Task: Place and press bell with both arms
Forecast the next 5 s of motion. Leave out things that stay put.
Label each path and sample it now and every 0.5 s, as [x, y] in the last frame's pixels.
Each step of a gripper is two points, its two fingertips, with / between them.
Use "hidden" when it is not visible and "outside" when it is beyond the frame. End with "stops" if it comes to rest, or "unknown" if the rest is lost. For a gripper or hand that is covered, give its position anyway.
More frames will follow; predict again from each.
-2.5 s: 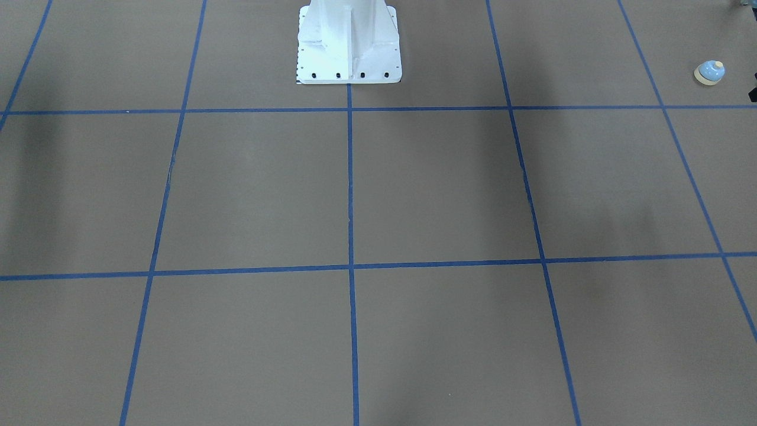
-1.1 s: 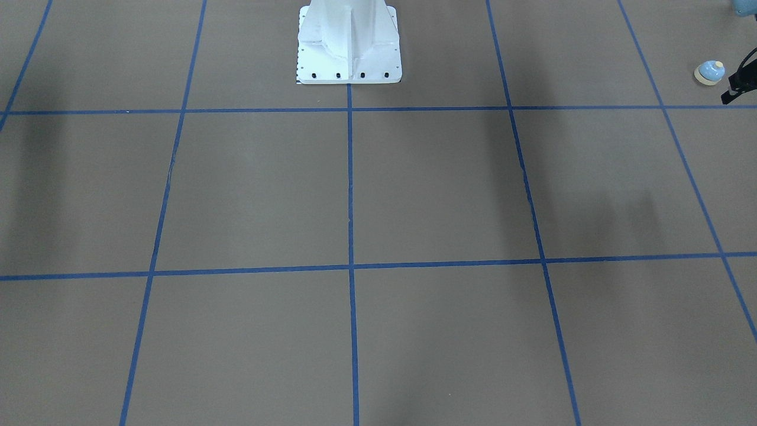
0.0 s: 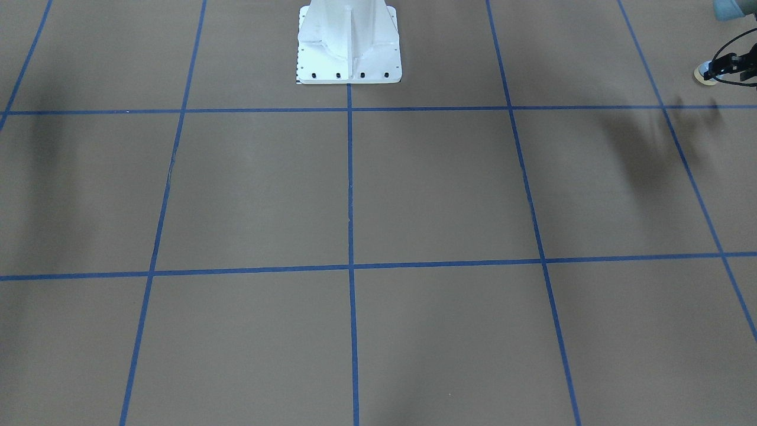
small blue bell: [708, 73] [708, 73] [708, 73] [708, 73] [708, 73] [708, 73] [708, 73] [708, 74] [708, 75] [707, 76] [688, 97]
robot's left gripper: [729, 87]/[697, 86] [727, 86]/[696, 80] [726, 83]/[696, 76] [719, 81]/[690, 76] [718, 83]/[688, 79] [716, 85]/[687, 82] [715, 85]/[686, 83] [715, 84]/[686, 83] [712, 84]/[687, 83] [707, 87]/[686, 85] [692, 98]/[670, 96]

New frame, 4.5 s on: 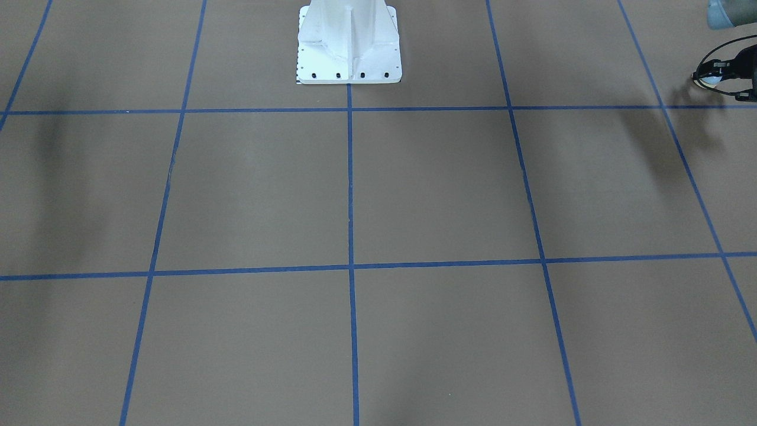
small blue bell: [707, 76] [687, 99] [636, 129] [529, 168] [443, 188] [361, 206] [357, 207] [354, 208] hidden hidden hidden
robot's left gripper: [706, 88]/[685, 86] [690, 99]/[668, 98] [658, 135]/[631, 133] [542, 172]/[512, 171] [421, 197]/[391, 199] [370, 209]/[341, 214] [361, 205]/[332, 210] [362, 206]/[333, 212] [361, 208]/[332, 213] [366, 209]/[324, 216] [379, 206]/[334, 210]
robot's right gripper: outside outside outside outside outside outside outside outside outside [13, 153]/outside [80, 169]/[32, 185]

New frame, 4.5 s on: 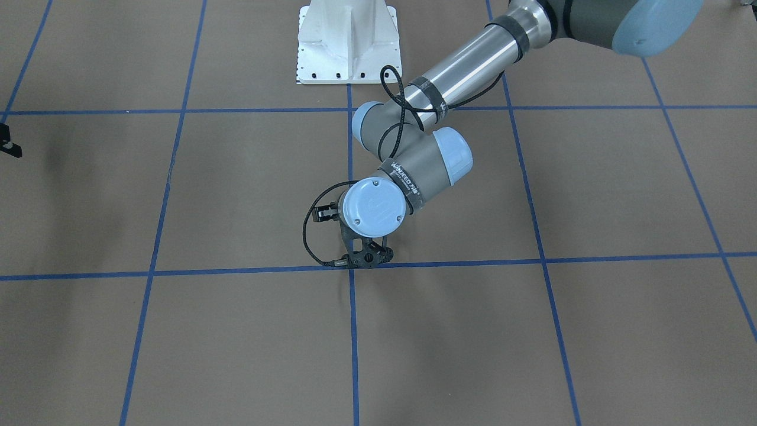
robot's left gripper: [366, 209]/[323, 216] [382, 205]/[338, 208] [462, 188]/[421, 190] [550, 164]/[513, 163] [573, 160]/[536, 160] [574, 160]/[537, 160] [573, 160]/[536, 160] [572, 159]/[535, 160] [574, 160]/[536, 159] [620, 164]/[582, 157] [712, 158]/[671, 146]
robot's right gripper: [16, 154]/outside [88, 171]/[40, 186] [201, 182]/[152, 192] [306, 197]/[262, 200] [355, 215]/[334, 214] [353, 212]/[353, 212] [353, 211]/[353, 211] [356, 208]/[356, 208] [300, 207]/[300, 207] [157, 209]/[157, 209] [9, 198]/outside

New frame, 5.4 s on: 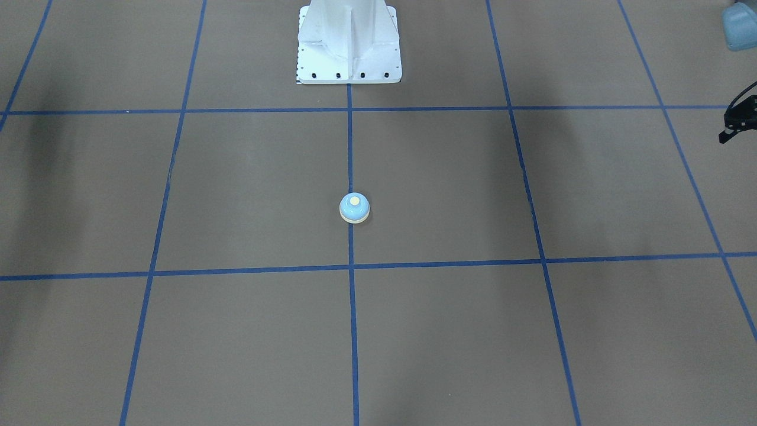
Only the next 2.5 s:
robot's left gripper: outside/[721, 144] outside/[741, 138] outside/[739, 132] outside/[740, 131] outside/[748, 133] outside/[751, 123]

